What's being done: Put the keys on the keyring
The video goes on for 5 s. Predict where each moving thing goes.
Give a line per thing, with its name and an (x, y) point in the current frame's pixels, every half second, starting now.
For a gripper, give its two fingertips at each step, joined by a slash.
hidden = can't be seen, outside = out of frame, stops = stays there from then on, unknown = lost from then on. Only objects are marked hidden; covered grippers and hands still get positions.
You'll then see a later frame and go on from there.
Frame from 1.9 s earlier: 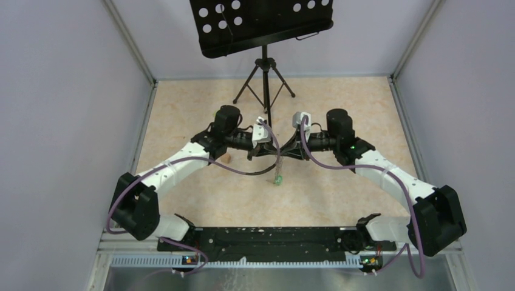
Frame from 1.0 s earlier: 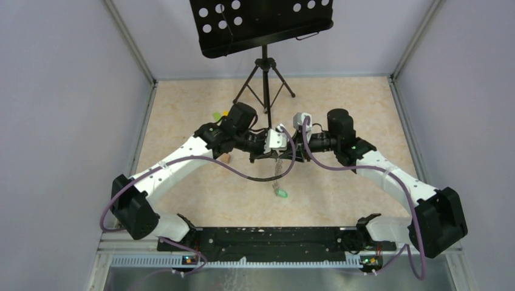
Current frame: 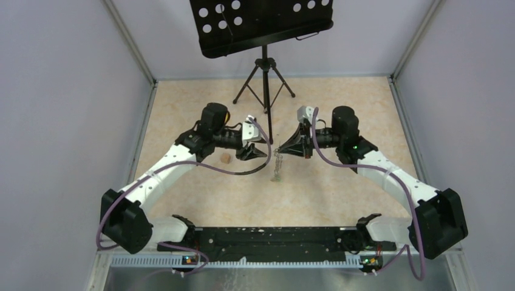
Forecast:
key with green tag: (276, 178) (276, 179) (278, 179) (286, 178) (286, 180) (285, 181) (280, 184) (278, 184) (277, 181) (277, 183) (277, 186)
robot's left gripper: (267, 144)/(268, 155) (274, 144)/(273, 155) (276, 149)/(275, 154) (275, 153)/(275, 153) (279, 154)/(279, 154) (278, 148)/(279, 155) (279, 147)/(279, 152) (280, 150)/(280, 152) (279, 152)/(279, 152) (274, 148)/(274, 148) (275, 155)/(275, 155)

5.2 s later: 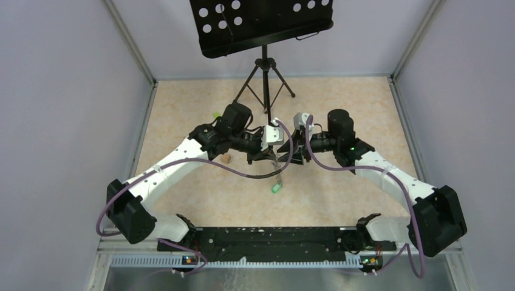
key with green tag: (277, 187) (270, 188) (270, 188) (271, 188) (273, 184) (275, 183) (284, 181) (282, 178) (276, 177) stops
robot's left gripper: (275, 158)/(275, 158) (275, 159)/(275, 159) (275, 159)/(275, 159) (275, 159)/(275, 159) (273, 153)/(273, 162) (272, 148)/(272, 157) (274, 155)/(274, 155) (276, 147)/(276, 147) (278, 146)/(278, 146) (274, 140)/(275, 149) (280, 150)/(280, 157)
robot's right gripper: (277, 159)/(277, 152) (275, 158)/(275, 155) (275, 158)/(275, 155) (275, 157)/(275, 156) (275, 153)/(275, 153) (275, 151)/(275, 150) (276, 149)/(276, 149) (275, 141)/(275, 141) (277, 139)/(277, 139) (278, 146)/(278, 146) (278, 149)/(278, 149)

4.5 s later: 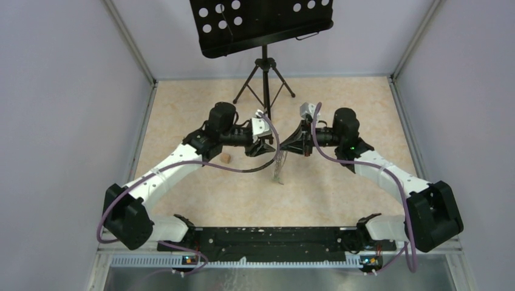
robot's left gripper: (274, 140)/(275, 150) (280, 150)/(280, 157) (280, 152)/(280, 153) (280, 151)/(280, 151) (277, 152)/(277, 152) stops

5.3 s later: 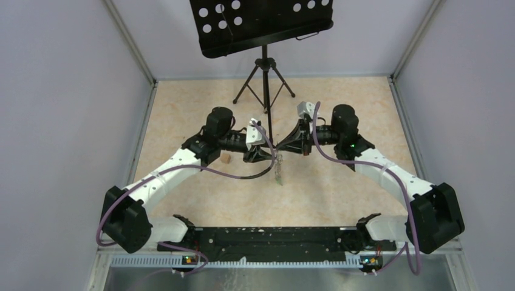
robot's left gripper: (276, 149)/(276, 157) (277, 149)/(277, 149) (277, 144)/(277, 144) (281, 145)/(281, 145) (279, 143)/(279, 144) (274, 137)/(277, 148) (280, 144)/(280, 152) (281, 146)/(281, 149) (281, 148)/(281, 148) (280, 147)/(280, 147) (276, 143)/(276, 143)
robot's right gripper: (276, 146)/(276, 146) (277, 142)/(277, 142) (277, 137)/(277, 136) (277, 135)/(278, 135) (278, 136)/(278, 135) (278, 140)/(278, 139) (278, 142)/(278, 142) (278, 142)/(278, 142) (278, 142)/(278, 142) (279, 143)/(279, 142) (281, 150)/(282, 142)

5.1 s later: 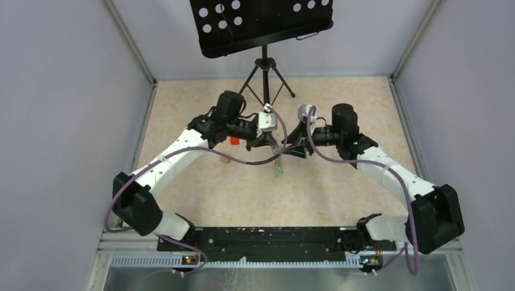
large metal keyring: (278, 158) (278, 166) (277, 165) (277, 165) (277, 164) (277, 164) (277, 161) (281, 161) (284, 157) (287, 153) (289, 150)
key with green tag: (279, 170) (281, 190) (279, 188) (278, 184) (276, 185) (274, 185) (277, 178) (285, 180) (287, 175) (289, 171) (290, 166)
robot's left gripper: (276, 144)/(276, 144) (277, 153)/(277, 153) (277, 154)/(277, 154) (277, 153)/(277, 153) (277, 153)/(277, 153) (271, 141)/(271, 155) (275, 148)/(275, 152) (276, 149)/(276, 149) (276, 144)/(276, 144) (278, 142)/(278, 142) (280, 141)/(280, 141)
robot's right gripper: (281, 151)/(281, 142) (280, 152)/(280, 145) (279, 153)/(278, 148) (278, 153)/(278, 150) (277, 151)/(277, 151) (277, 148)/(277, 148) (277, 146)/(277, 146) (277, 143)/(277, 143) (277, 138)/(277, 137) (280, 134)/(280, 134) (282, 133)/(282, 133)

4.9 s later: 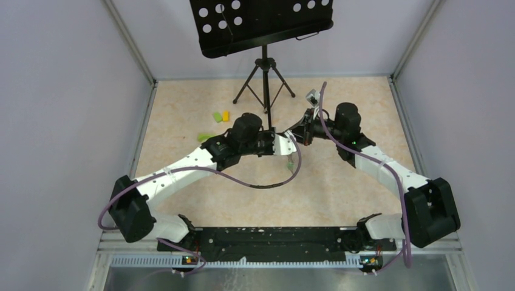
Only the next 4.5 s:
large metal keyring: (290, 150) (285, 149) (284, 150) (282, 156) (282, 158) (282, 158) (283, 158) (281, 160) stops
key with green tag: (291, 166) (285, 166) (284, 166) (278, 173) stops
robot's left gripper: (280, 141)/(280, 141) (282, 140)/(283, 144) (272, 128)/(275, 139) (278, 137)/(278, 148) (282, 144)/(282, 151) (283, 146)/(283, 148) (283, 147)/(283, 147) (279, 149)/(279, 149) stops
robot's right gripper: (282, 133)/(282, 133) (282, 132)/(283, 132) (283, 133)/(283, 133) (282, 140)/(282, 140) (282, 141)/(282, 141) (282, 142)/(282, 141) (282, 142)/(282, 142) (283, 146)/(283, 145) (283, 150)/(283, 146) (280, 154)/(280, 149)

